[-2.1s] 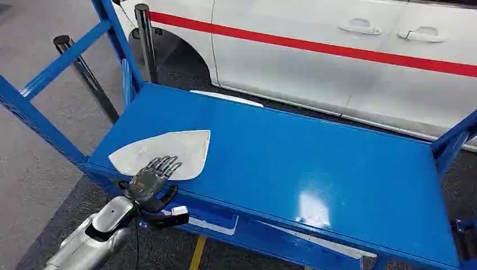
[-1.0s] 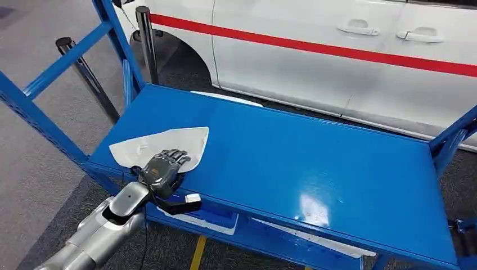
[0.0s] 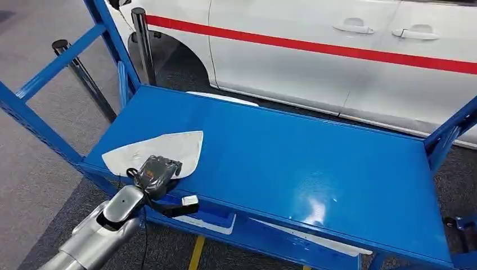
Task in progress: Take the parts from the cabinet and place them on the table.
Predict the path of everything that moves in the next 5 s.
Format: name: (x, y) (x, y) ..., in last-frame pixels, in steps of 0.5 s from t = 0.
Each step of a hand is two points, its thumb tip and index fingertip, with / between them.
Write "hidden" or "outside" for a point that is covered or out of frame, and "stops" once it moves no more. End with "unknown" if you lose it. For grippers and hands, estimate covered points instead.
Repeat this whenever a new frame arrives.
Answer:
white curved plastic part: (159, 154) (138, 153) (116, 141) (125, 137) (130, 132) (129, 132) (131, 135) (135, 136) (138, 141) (142, 152) (136, 156)
left robot hand: (177, 178)/(178, 171) (161, 180)/(159, 173) (141, 168)/(136, 161) (143, 164)/(136, 158) (144, 162)/(136, 156) (136, 162)/(124, 154) (130, 165)/(116, 154) (132, 167)/(120, 155) (134, 169)/(121, 158) (137, 179)/(125, 169) (133, 186)/(121, 175)

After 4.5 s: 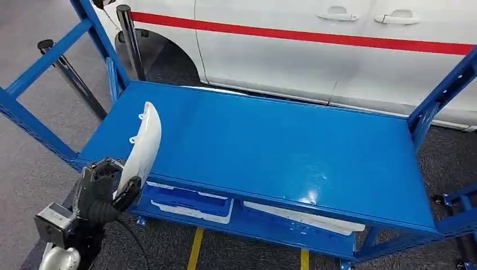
white curved plastic part: (142, 152) (136, 156) (135, 159) (136, 160) (135, 159) (136, 157) (139, 158) (136, 155) (129, 155) (108, 160) (97, 176)
left robot hand: (137, 179)/(125, 169) (133, 186)/(121, 175) (131, 190)/(119, 179) (132, 190)/(120, 179) (133, 189)/(120, 178) (133, 187)/(121, 176) (135, 187)/(123, 177) (134, 185)/(121, 175) (128, 184)/(115, 176) (110, 186)/(96, 178) (100, 189)/(85, 181)

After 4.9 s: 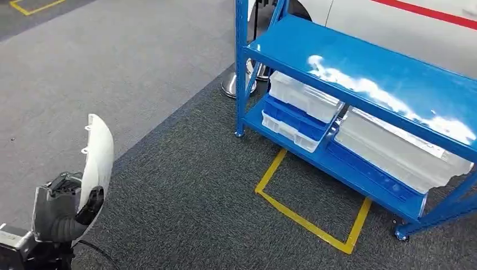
white curved plastic part: (95, 175) (101, 181) (107, 186) (116, 188) (139, 177) (162, 169) (161, 163) (158, 162) stops
left robot hand: (98, 189)/(83, 180) (105, 190)/(89, 184) (111, 192)/(95, 188) (120, 191)/(104, 189) (140, 182)/(125, 177) (164, 179)/(151, 170) (162, 179)/(148, 170) (159, 179)/(145, 169) (161, 176)/(146, 166) (162, 177)/(148, 167) (157, 173)/(143, 164)

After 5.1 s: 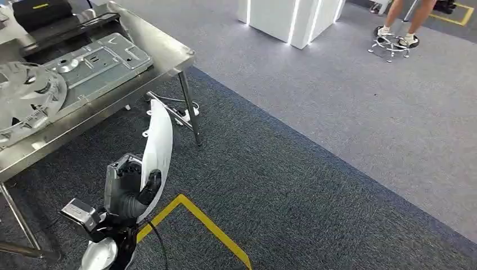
white curved plastic part: (156, 159) (152, 156) (150, 154) (151, 154) (144, 154) (147, 157) (138, 156) (142, 155) (127, 150) (84, 138) (40, 126)
left robot hand: (156, 172)/(142, 163) (154, 169)/(140, 160) (152, 166)/(138, 157) (153, 166)/(139, 157) (147, 165)/(133, 157) (148, 169)/(134, 161) (143, 168)/(129, 162) (145, 168)/(130, 160) (129, 159)/(114, 151) (88, 138)/(72, 130) (47, 118)/(29, 109)

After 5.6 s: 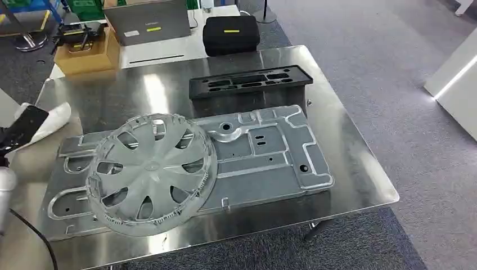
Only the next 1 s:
left robot hand: (35, 128)/(16, 125) (39, 110)/(13, 89) (72, 137)/(65, 116)

